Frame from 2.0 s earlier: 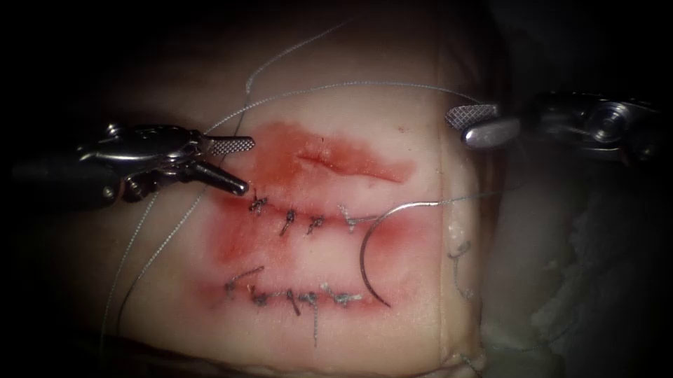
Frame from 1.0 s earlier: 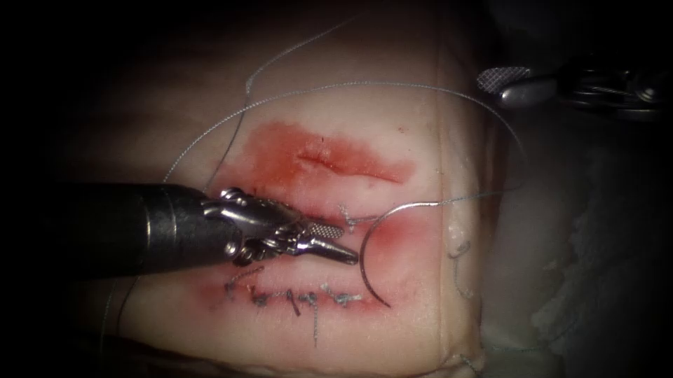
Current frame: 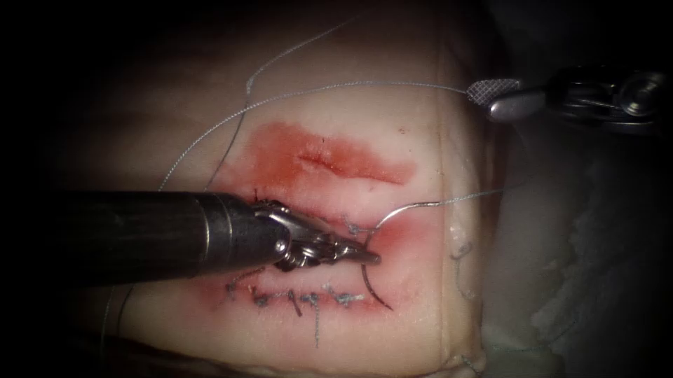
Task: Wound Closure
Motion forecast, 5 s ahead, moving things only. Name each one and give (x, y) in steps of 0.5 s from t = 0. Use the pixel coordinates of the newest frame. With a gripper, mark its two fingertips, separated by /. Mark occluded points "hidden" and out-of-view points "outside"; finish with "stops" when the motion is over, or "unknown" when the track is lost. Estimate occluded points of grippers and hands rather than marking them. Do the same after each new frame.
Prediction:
curved suture needle: (384, 246) (382, 219) (375, 191) (366, 160) (363, 149) (364, 146) (367, 142) (384, 135) (402, 127) (390, 118) (360, 120)
grey suture thread: (263, 158) (276, 145) (269, 140) (246, 140) (238, 140) (236, 140) (236, 140) (228, 144) (218, 148) (222, 145) (222, 143)
left gripper: (373, 255)/(379, 259) (375, 227)/(377, 232) (370, 206)/(371, 211) (362, 188)/(362, 196) (363, 179)/(363, 187) (365, 178)/(366, 185) (369, 175)/(370, 183) (304, 145)/(295, 133) (225, 113)/(203, 85) (265, 140)/(253, 171) (285, 125)/(276, 197)
right gripper: (468, 92)/(489, 110) (463, 89)/(487, 110) (442, 94)/(460, 117) (409, 105)/(416, 130) (381, 100)/(380, 123) (362, 93)/(354, 114) (356, 93)/(352, 105) (371, 81)/(368, 88) (393, 60)/(390, 68) (395, 49)/(392, 59) (367, 58)/(364, 66)

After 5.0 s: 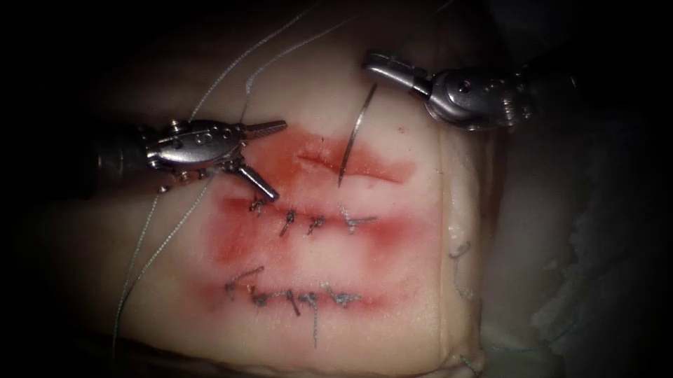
curved suture needle: (360, 120) (325, 79) (336, 85) (334, 86) (329, 93) (323, 101) (318, 103) (320, 103) (312, 113) (312, 116) (310, 118)
grey suture thread: (222, 143) (218, 141) (212, 141) (209, 141) (209, 141) (210, 142) (208, 143) (207, 144) (206, 147) stops
left gripper: (285, 125)/(276, 197) (311, 169)/(310, 175) (317, 169)/(316, 175) (316, 169)/(315, 175) (315, 175)/(313, 181) (313, 182)/(312, 189) (323, 172)/(322, 178) (325, 182)/(324, 189) (321, 184)/(320, 191) stops
right gripper: (367, 58)/(364, 66) (351, 24)/(346, 35) (342, 32)/(337, 43) (333, 36)/(329, 48) (316, 51)/(313, 64) (297, 69)/(297, 83) (286, 73)/(288, 89) (287, 73)/(289, 90) (271, 97)/(273, 109) (270, 103)/(273, 116) (269, 114)/(273, 127)

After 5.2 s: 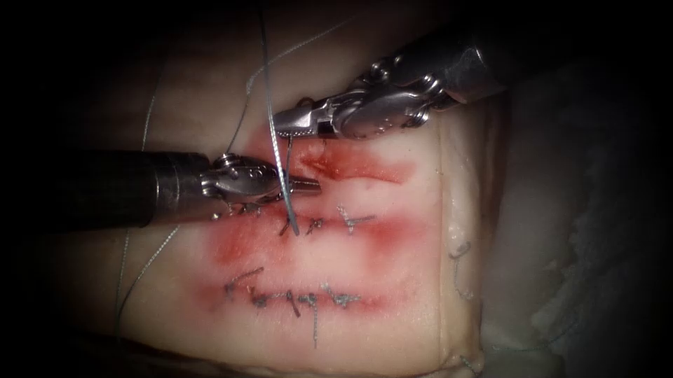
curved suture needle: (308, 120) (307, 124) (307, 125) (306, 129) (304, 135) (308, 137) (315, 137) (317, 136) (319, 135) (318, 140) (318, 147)
grey suture thread: (207, 152) (209, 155) (210, 158) (210, 159) (209, 159) (206, 153) (205, 149) (205, 145) (207, 142) (209, 139) (213, 134)
left gripper: (320, 183)/(319, 191) (320, 183)/(319, 191) (320, 183)/(319, 192) (320, 183)/(319, 192) (319, 184)/(318, 192) (318, 188)/(317, 196) (318, 195)/(317, 202) (317, 199)/(316, 206) (316, 201)/(315, 208) (316, 202)/(314, 209) (313, 201)/(311, 213)
right gripper: (269, 120)/(273, 132) (268, 131)/(272, 144) (269, 134)/(273, 146) (268, 139)/(273, 151) (267, 143)/(271, 154) (268, 132)/(272, 144) (273, 121)/(275, 134) (279, 111)/(281, 125) (284, 106)/(285, 121) (288, 104)/(288, 119) (295, 101)/(294, 114)

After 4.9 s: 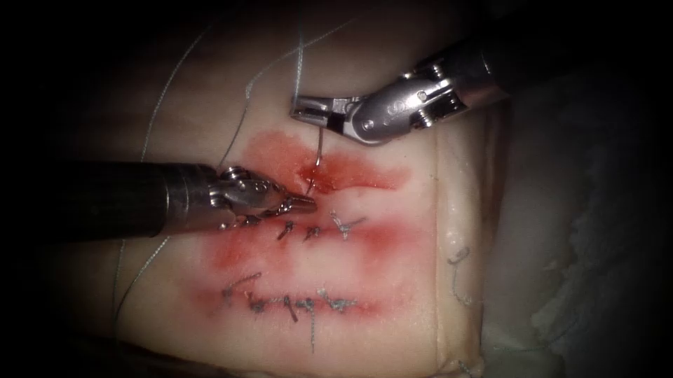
curved suture needle: (318, 147) (321, 148) (317, 145) (319, 144) (318, 146) (318, 148) (318, 149) (319, 150) (321, 154) (316, 154) (304, 167)
grey suture thread: (211, 134) (218, 133) (223, 132) (225, 132) (224, 133) (224, 135) (223, 135) (223, 135) (223, 138) (218, 140) (210, 145)
left gripper: (316, 203)/(313, 210) (302, 192)/(301, 225) (286, 160)/(272, 217) (296, 149)/(279, 211) (304, 157)/(289, 210) (313, 166)/(300, 210) (320, 174)/(309, 208) (321, 183)/(314, 202) (321, 188)/(317, 202) (314, 179)/(310, 192) (314, 163)/(311, 171)
right gripper: (293, 101)/(292, 114) (304, 100)/(301, 113) (307, 93)/(303, 107) (313, 91)/(309, 102) (314, 94)/(310, 104) (314, 97)/(311, 106) (314, 99)/(311, 108) (313, 101)/(310, 110) (334, 98)/(311, 132) (362, 82)/(336, 123) (377, 61)/(348, 101)

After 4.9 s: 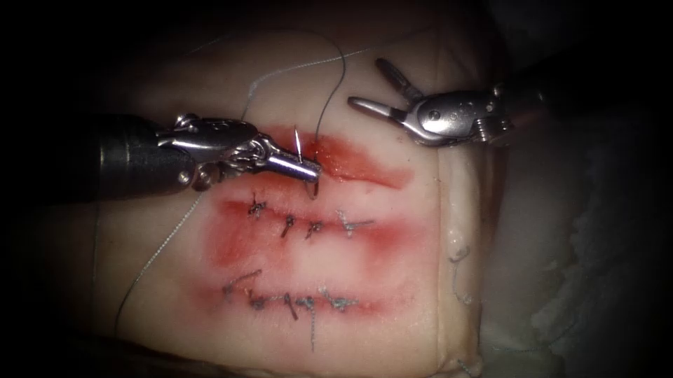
curved suture needle: (308, 168) (287, 161) (229, 35) hidden (527, 340) stops
grey suture thread: (210, 144) (207, 150) (198, 147) (203, 151) (232, 184) stops
left gripper: (319, 169)/(316, 177) (296, 139)/(293, 146) outside outside (321, 166)/(318, 175) (357, 188)/(348, 239) (406, 316)/(410, 322) (395, 252)/(393, 258) (414, 248)/(413, 259) (426, 253)/(425, 258) (422, 233)/(421, 237)
right gripper: (377, 61)/(349, 101) (373, 62)/(345, 102) (374, 59)/(345, 99) (387, 50)/(359, 86) (424, 60)/(407, 71) (471, 49)/(464, 55) (489, 41)/(484, 44) (476, 49)/(468, 58) (473, 51)/(463, 61) (470, 53)/(460, 64) (465, 57)/(457, 67)

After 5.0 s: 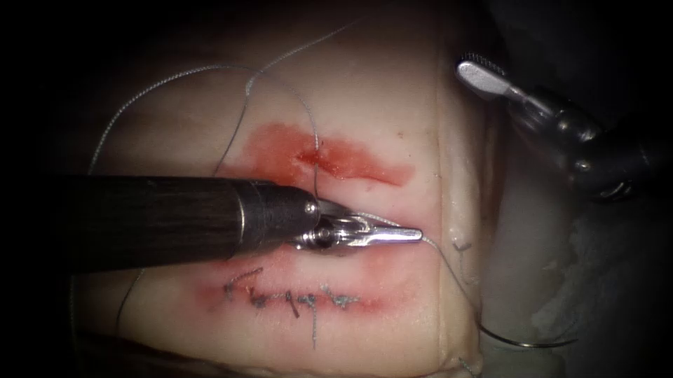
curved suture needle: (528, 341) (479, 273) (468, 260) (466, 260) (466, 260) (469, 261) (464, 267) (402, 237) (341, 207) (316, 197) (314, 200)
grey suture thread: (233, 181) (217, 172) (213, 170) (213, 170) (212, 170) (212, 170) (212, 170) (208, 163) (204, 156) stops
left gripper: (422, 233)/(421, 237) (345, 166)/(344, 172) (328, 153)/(327, 159) (325, 153)/(324, 160) (325, 154)/(324, 162) (326, 155)/(325, 163) (329, 158)/(328, 165) (325, 187)/(323, 193) (320, 216)/(318, 222) (321, 223)/(319, 228) (326, 214)/(324, 219)
right gripper: (465, 57)/(457, 67) (496, 142)/(507, 176) (480, 181)/(492, 210) (453, 207)/(460, 227) (439, 226)/(462, 270) (416, 220)/(439, 267) (400, 244)/(405, 256) (360, 192)/(361, 202) (321, 139)/(316, 149) (304, 120)/(297, 129) (302, 122)/(295, 131)

